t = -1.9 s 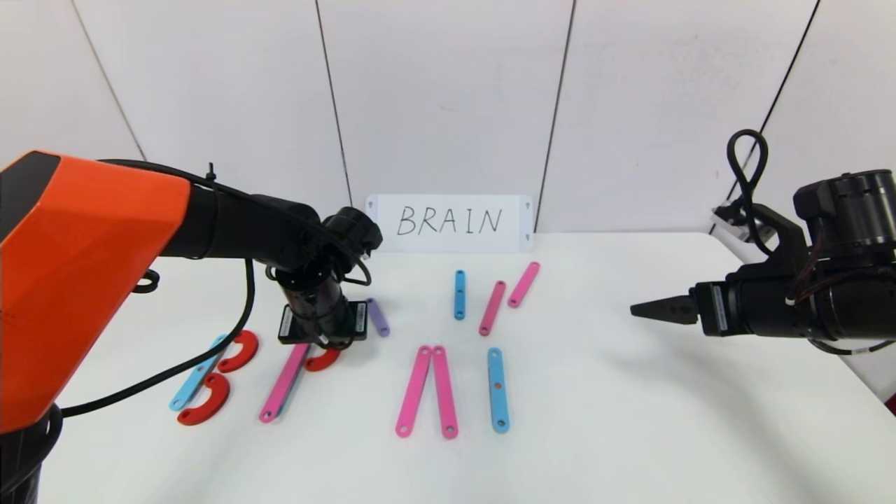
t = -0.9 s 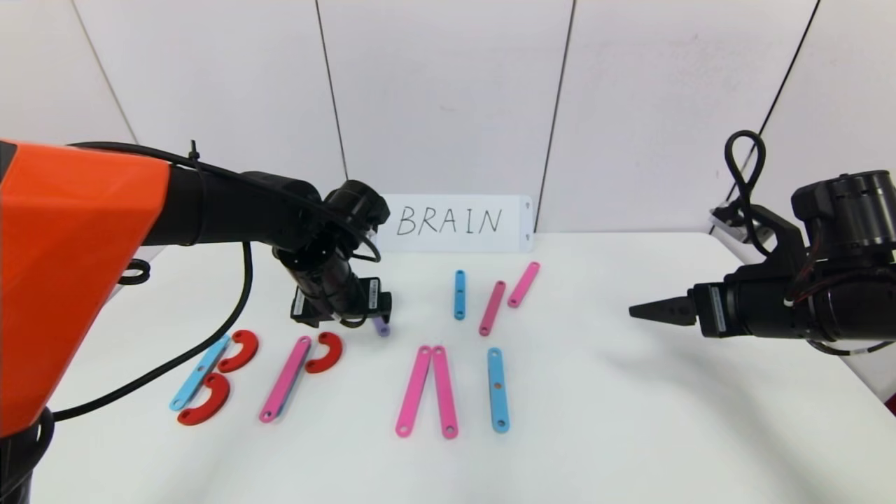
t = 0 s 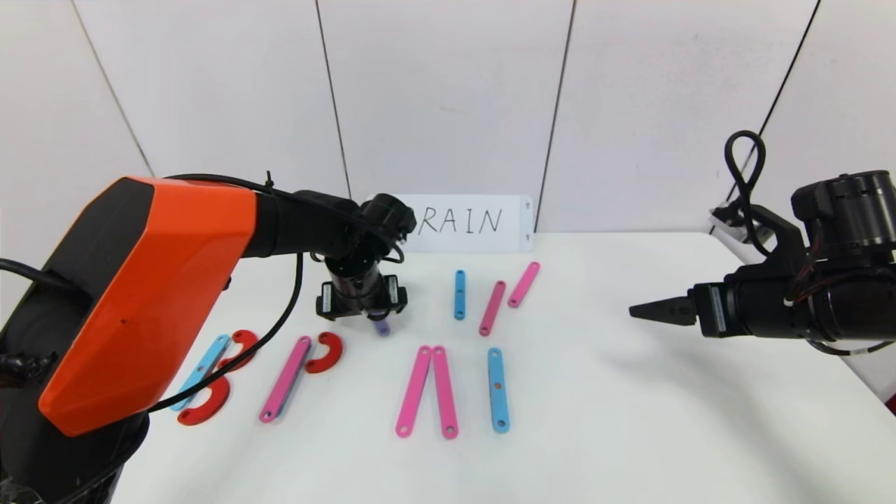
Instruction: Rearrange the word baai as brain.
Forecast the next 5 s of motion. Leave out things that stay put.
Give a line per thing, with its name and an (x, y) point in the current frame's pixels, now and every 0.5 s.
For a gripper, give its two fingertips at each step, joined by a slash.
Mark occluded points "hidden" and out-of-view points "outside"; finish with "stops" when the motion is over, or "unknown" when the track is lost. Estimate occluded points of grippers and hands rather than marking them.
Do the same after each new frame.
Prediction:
short purple stick: (378, 316) (377, 317) (367, 319) (359, 314) (325, 344) (314, 377) (314, 394) (312, 400) stops
robot's left gripper: (338, 317)/(396, 309) (355, 319)/(385, 315) (366, 319)/(374, 318) (357, 313)/(365, 311) (322, 339)/(331, 337) (310, 374)/(320, 371) (310, 391)/(320, 388) (308, 398)/(318, 394) (306, 403)/(317, 399) (303, 403)/(317, 397) (283, 412)/(343, 389)

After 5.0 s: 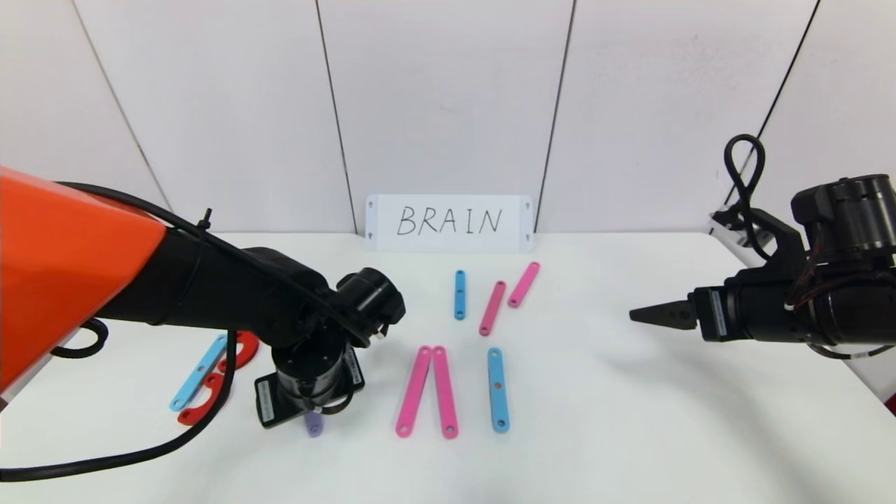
robot's left gripper: (283, 412)/(343, 389) (278, 407)/(356, 381) (281, 352)/(355, 345) (295, 262)/(354, 274) (281, 237)/(337, 254) (267, 221)/(324, 233) (276, 220)/(332, 233) (278, 223)/(334, 235) (279, 224)/(334, 236) (283, 227)/(338, 240) (289, 232)/(344, 246)
robot's right gripper: (636, 321)/(686, 317) (635, 323)/(685, 319) (635, 322)/(685, 317) (630, 316)/(680, 310) (623, 304)/(672, 297) (602, 281)/(661, 275) (550, 256)/(611, 253) (503, 268)/(560, 265) (503, 269)/(558, 274) (517, 278)/(569, 286) (517, 285)/(565, 291)

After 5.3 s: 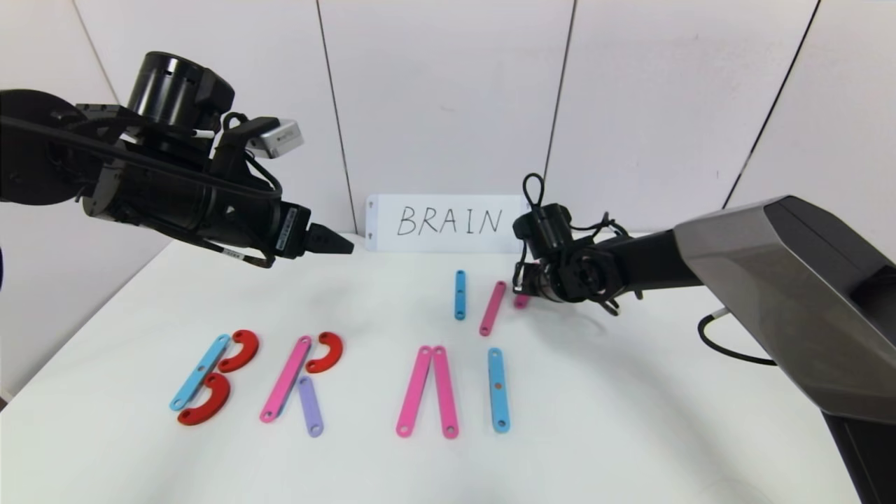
pink stick: (528, 286) (536, 285) (540, 280) (542, 318) (543, 351) (543, 367) stops
robot's right gripper: (524, 288)/(555, 292) (533, 291)/(541, 292) (538, 285)/(546, 286) (540, 323)/(550, 323) (537, 357)/(547, 357) (538, 373)/(547, 373) (526, 377)/(566, 378) (510, 350)/(575, 354) (483, 298)/(543, 295) (456, 278)/(510, 272) (442, 292)/(491, 283)

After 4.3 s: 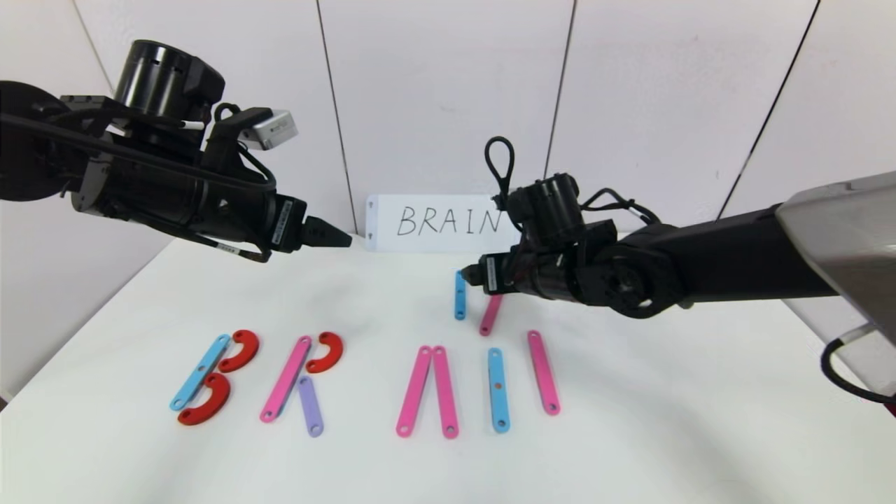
blue stick: (459, 294) (459, 294) (459, 294) (460, 294) (468, 292) (477, 290) (492, 277) (529, 292) (564, 331) (579, 354) (580, 360)
robot's right gripper: (467, 279)/(523, 273) (444, 288)/(495, 279) (439, 301)/(487, 290) (450, 301)/(477, 294) (461, 300)/(467, 299) (470, 302)/(476, 301) (489, 269)/(497, 268) (525, 293)/(532, 291) (566, 346)/(574, 344) (575, 357)/(582, 355) (572, 361)/(579, 359)

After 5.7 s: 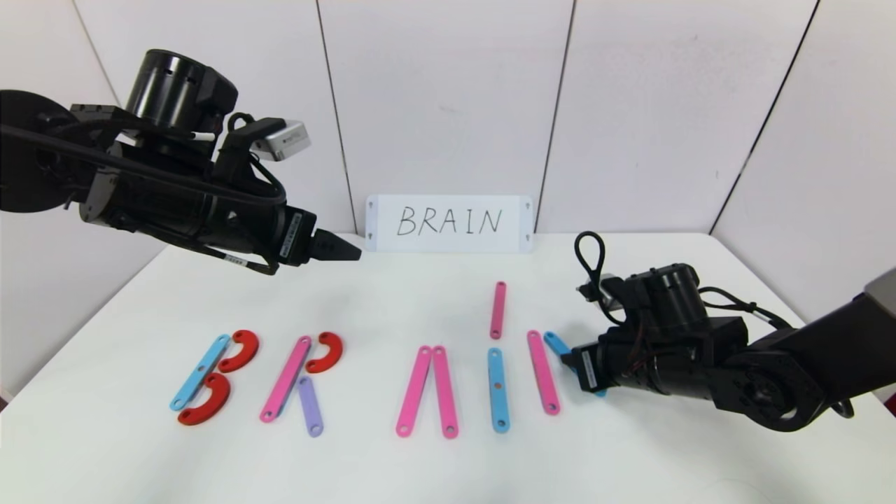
pink stick: (498, 309) (498, 309) (498, 309) (498, 309) (498, 309) (498, 309) (503, 305) (508, 299) (515, 288) (546, 290) (577, 326)
robot's right gripper: (568, 365)/(575, 363) (556, 364)/(587, 356) (546, 339)/(596, 328) (515, 308)/(567, 299) (489, 305)/(540, 295) (484, 315)/(528, 305) (501, 314)/(509, 312) (502, 314)/(509, 313) (511, 288)/(518, 287) (543, 287)/(551, 286) (575, 331)/(583, 331)

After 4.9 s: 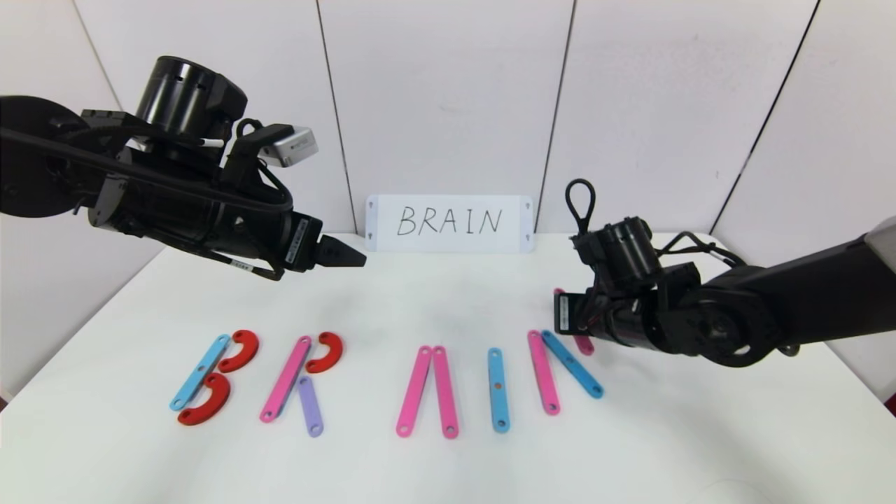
pink stick: (574, 322) (597, 352) (605, 356) (602, 361) stops
robot's left gripper: (304, 242)/(359, 260) (307, 245)/(362, 264) (309, 246)/(363, 266) (310, 247)/(364, 267) (310, 248)/(365, 268) (310, 247)/(364, 267) (304, 247)/(360, 267) (273, 276)/(331, 305) (169, 310)/(236, 357) (6, 371)/(88, 423) outside
robot's right gripper: (570, 325)/(579, 325) (592, 350)/(600, 351) (597, 354)/(606, 354) (585, 357)/(617, 359) (572, 346)/(634, 351) (590, 322)/(648, 322) (642, 315)/(704, 312) (732, 344)/(805, 338) (865, 378)/outside outside outside

